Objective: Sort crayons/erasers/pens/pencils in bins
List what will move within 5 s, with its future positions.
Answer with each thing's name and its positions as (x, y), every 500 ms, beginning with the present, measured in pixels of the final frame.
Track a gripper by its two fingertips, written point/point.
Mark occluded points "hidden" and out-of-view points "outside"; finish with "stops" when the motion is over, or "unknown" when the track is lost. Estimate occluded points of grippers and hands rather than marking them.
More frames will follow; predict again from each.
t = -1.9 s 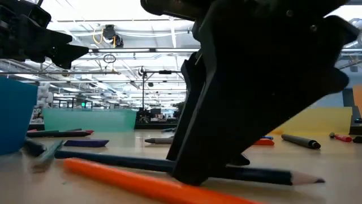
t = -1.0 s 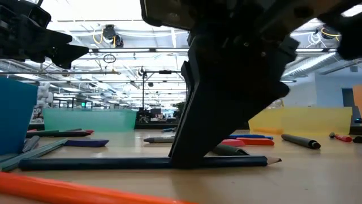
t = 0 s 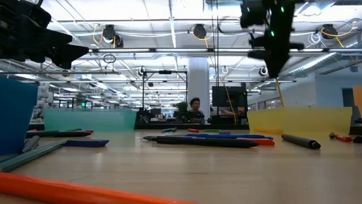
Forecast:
orange pencil: (90, 193) (90, 193) (90, 193) (90, 193) (90, 193) (90, 193) (90, 193) (118, 192) (145, 192) (173, 191) (214, 173)
robot's right gripper: (273, 81)/(274, 81) (288, 120)/(291, 119) (260, 92)/(265, 92) (249, 75)/(254, 77) (235, 60)/(238, 61) (192, 52)/(196, 54) (154, 56)/(159, 59) (138, 8)/(141, 31) (75, 107)/(88, 113) outside (224, 187)/(219, 181)

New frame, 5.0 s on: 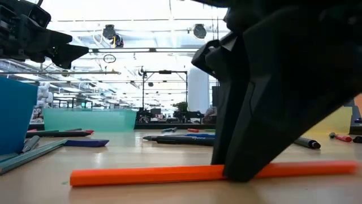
orange pencil: (214, 173) (203, 98) (239, 60) (286, 94) hidden hidden hidden hidden hidden hidden hidden
robot's left gripper: (88, 51)/(71, 40) (88, 51)/(71, 40) (88, 51)/(71, 40) (88, 51)/(71, 40) (88, 51)/(71, 40) (88, 51)/(71, 40) (88, 51)/(71, 40) (90, 48)/(75, 37) (89, 46)/(75, 23) (89, 38)/(74, 13) (88, 39)/(74, 12)
robot's right gripper: (224, 187)/(219, 181) (187, 131)/(186, 130) (226, 50)/(226, 50) (289, 98)/(289, 98) (290, 117)/(296, 115) (274, 105)/(280, 103) (239, 70)/(237, 76) (251, 49)/(238, 58) outside outside outside

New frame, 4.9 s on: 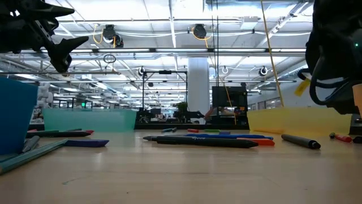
dark red pencil: hidden (351, 135) (324, 117) (278, 88) hidden hidden hidden hidden hidden hidden hidden
red pen: (342, 138) (333, 137) stops
orange bin: (359, 102) (359, 102) (357, 106) (354, 112) stops
robot's left gripper: (88, 38)/(74, 12) (91, 42)/(80, 18) (93, 45)/(84, 22) (94, 47)/(89, 26) (103, 64)/(104, 47) (82, 87)/(90, 79) (36, 113)/(55, 116) (42, 128)/(53, 130) (40, 136)/(48, 137) (44, 134)/(46, 134) (85, 88)/(85, 88)
robot's right gripper: outside outside outside (289, 93)/(289, 93) (294, 120)/(296, 119) (281, 97)/(285, 96) (254, 43)/(257, 50) (254, 31)/(255, 37) (256, 26)/(257, 33) (253, 22)/(254, 29) (246, 16)/(246, 23)

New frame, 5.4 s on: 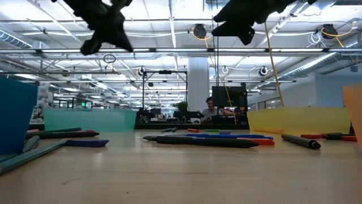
green pencil: (51, 131) (51, 131) (52, 132) (52, 132) (54, 132) (54, 131) (40, 133) (40, 133) (40, 133) (47, 133) (65, 134)
red crayon: (86, 132) (86, 132) (87, 132) (96, 132) (112, 133) (128, 133) (142, 133) (153, 134) (163, 134) (170, 134) (176, 133)
robot's left gripper: (132, 52)/(132, 52) (72, 88)/(79, 84) (51, 129)/(61, 127) (55, 138)/(61, 138) (61, 135)/(62, 135) (107, 80)/(107, 80) (78, 108)/(83, 107) (66, 129)/(72, 127) (62, 137)/(65, 139) (64, 141)/(66, 142) (72, 140)/(73, 141)
robot's right gripper: (211, 20)/(210, 32) (213, 25)/(211, 40) (213, 23)/(213, 41) (220, 17)/(220, 36) (223, 1)/(221, 20) (219, 3)/(219, 20) (220, 6)/(219, 22) (223, 12)/(223, 28) (224, 13)/(222, 28) (220, 8)/(218, 21) outside/(216, 13)

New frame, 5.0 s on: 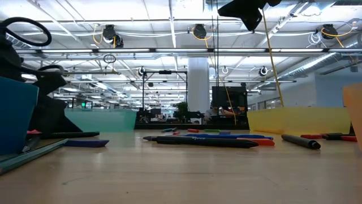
green pencil: (65, 134) (71, 134) (77, 133) (79, 133) (79, 133) (78, 133) (75, 133) (72, 133) (71, 133) hidden hidden
robot's left gripper: (72, 140)/(73, 141) (80, 135)/(81, 135) (120, 91)/(120, 91) (107, 111)/(110, 111) (101, 117)/(104, 117) (106, 125)/(111, 125) (108, 139)/(114, 140) (108, 144)/(109, 144) (122, 119)/(123, 118) (165, 26)/(166, 24) outside
robot's right gripper: outside/(216, 13) outside/(216, 13) (211, 21)/(208, 29) (207, 27)/(204, 35) (206, 30)/(203, 37) (205, 32)/(202, 38) (205, 32)/(202, 38) (205, 32)/(202, 38) (205, 31)/(203, 38) (191, 2)/(193, 18) outside

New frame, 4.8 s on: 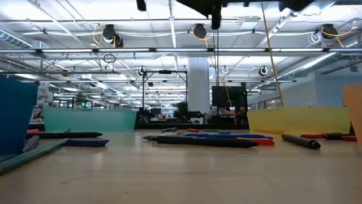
green pencil: hidden hidden hidden (252, 127) (245, 131) (239, 134) (238, 134) (237, 134) (233, 134) (221, 134) (208, 134)
robot's right gripper: outside outside outside outside outside (224, 69)/(225, 71) (239, 124)/(239, 122) (234, 138)/(235, 137) (224, 143)/(224, 142) (214, 149)/(214, 148) (213, 149)/(212, 149)

